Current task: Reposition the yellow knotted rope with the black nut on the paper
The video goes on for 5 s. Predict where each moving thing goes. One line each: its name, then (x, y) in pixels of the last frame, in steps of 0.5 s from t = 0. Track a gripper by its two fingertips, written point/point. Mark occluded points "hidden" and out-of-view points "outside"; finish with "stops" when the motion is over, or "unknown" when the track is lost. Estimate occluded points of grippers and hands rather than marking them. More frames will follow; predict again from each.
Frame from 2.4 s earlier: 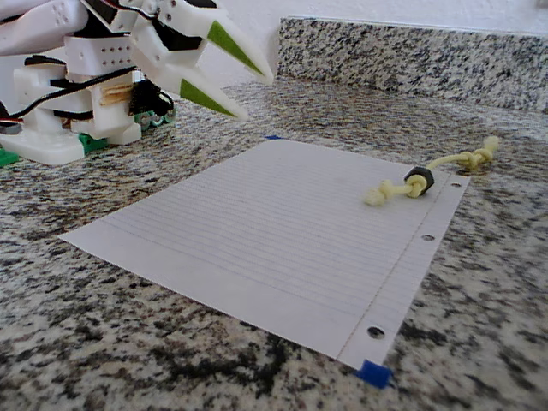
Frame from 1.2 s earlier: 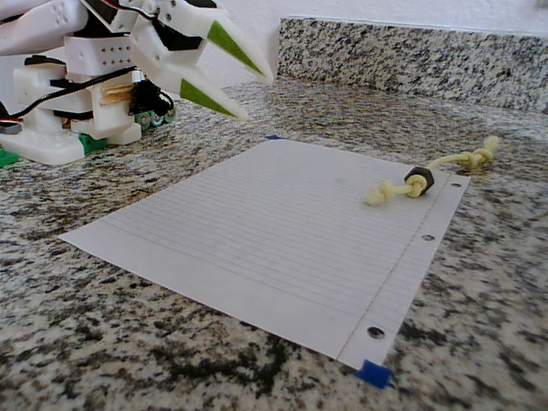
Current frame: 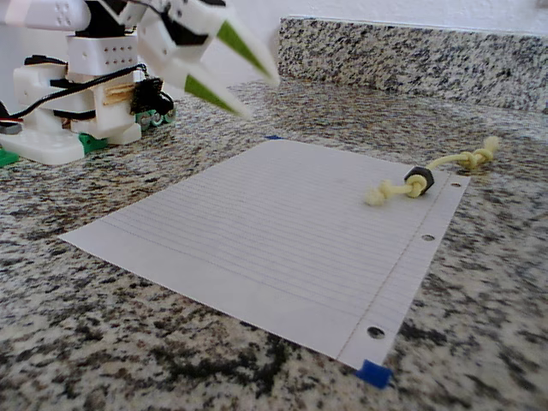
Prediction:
yellow knotted rope with black nut: (429, 173) (429, 173) (429, 173) (429, 173) (429, 173) (429, 173) (429, 173) (429, 173) (429, 173) (429, 163) (430, 147)
white gripper with green pads: (251, 117)/(277, 85) (296, 107)/(328, 77) (341, 97)/(379, 68) (366, 115)/(406, 97) (371, 144)/(410, 136) (372, 168)/(409, 166) (372, 192)/(408, 196) (372, 196)/(403, 199) (375, 195)/(402, 198) (383, 175)/(408, 179) (393, 145)/(417, 148)

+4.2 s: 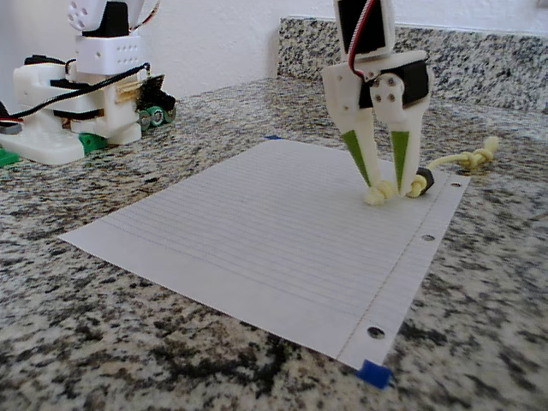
yellow knotted rope with black nut: (429, 173) (429, 157) (430, 141) (373, 139) (278, 147) (232, 150) (218, 150) (255, 158) (288, 171) (296, 189) (297, 193)
white gripper with green pads: (377, 193)/(402, 198) (387, 163)/(412, 166) (397, 133)/(421, 135) outside outside outside (214, 47)/(235, 22) (251, 71)/(272, 49) (276, 92)/(300, 68) (272, 99)/(302, 68) (276, 139)/(314, 120)

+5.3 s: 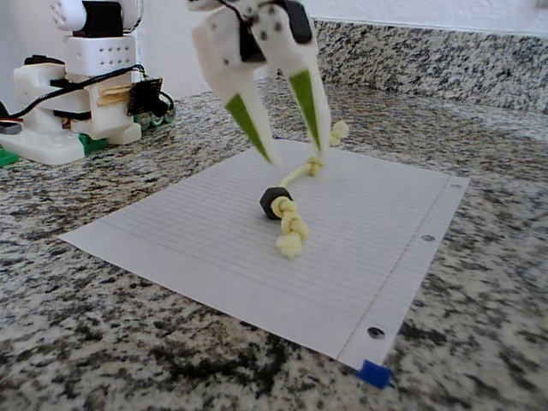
yellow knotted rope with black nut: (297, 193) (297, 193) (298, 193) (298, 193) (299, 193) (301, 193) (291, 188) (232, 165) (182, 152) (143, 155) (104, 158)
white gripper with green pads: (280, 169)/(324, 160) (281, 191)/(325, 185) (282, 214)/(325, 210) (283, 236)/(326, 235) (283, 235)/(321, 235) (283, 234)/(316, 235) (264, 215)/(292, 217) (171, 123)/(192, 123) (116, 69)/(133, 67) outside outside

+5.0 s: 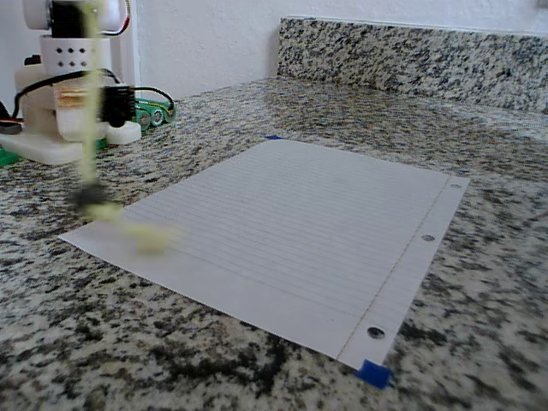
yellow knotted rope with black nut: (104, 158) (108, 160) (112, 161) (160, 161) (272, 160) (194, 145) (115, 130) (125, 131) (195, 144) (253, 154) (269, 160)
white gripper with green pads: outside outside outside (116, 72)/(137, 65) (234, 108)/(259, 98) outside outside outside outside (213, 73)/(239, 55) (239, 97)/(261, 79)

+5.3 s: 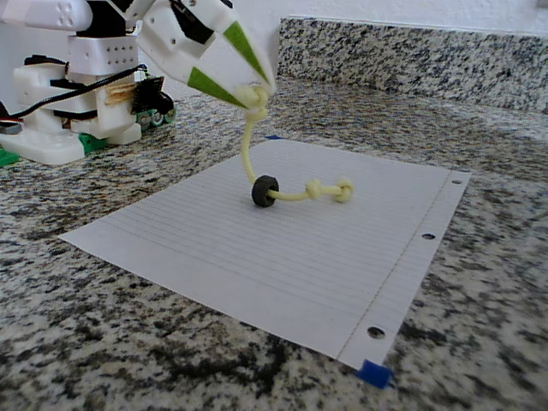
yellow knotted rope with black nut: (279, 163) (276, 165) (273, 168) (271, 170) (271, 170) (271, 171) (266, 178) (262, 185) (258, 190) (253, 192) (249, 194)
white gripper with green pads: (255, 111)/(274, 93) (267, 81)/(277, 57) (280, 51)/(281, 22) (281, 57)/(282, 31) (274, 112)/(285, 101) (288, 143)/(296, 140) (263, 160)/(272, 157) (238, 177)/(247, 174) (217, 192)/(227, 189) (215, 200)/(226, 197) (214, 208)/(224, 204)

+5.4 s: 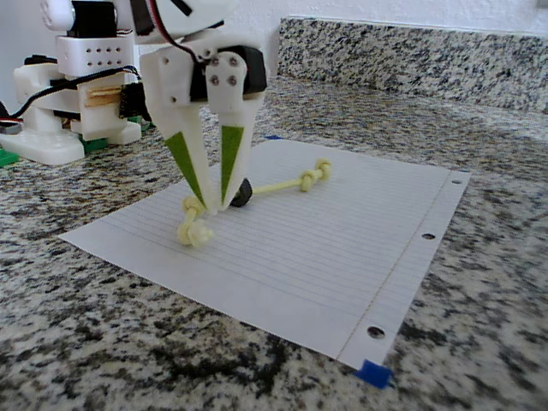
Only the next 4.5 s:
white gripper with green pads: (212, 214)/(223, 211) (235, 128)/(243, 124) (248, 66)/(254, 61) (223, 99)/(228, 95) (197, 132)/(202, 128) (193, 152)/(198, 149) (190, 162)/(195, 160) stops

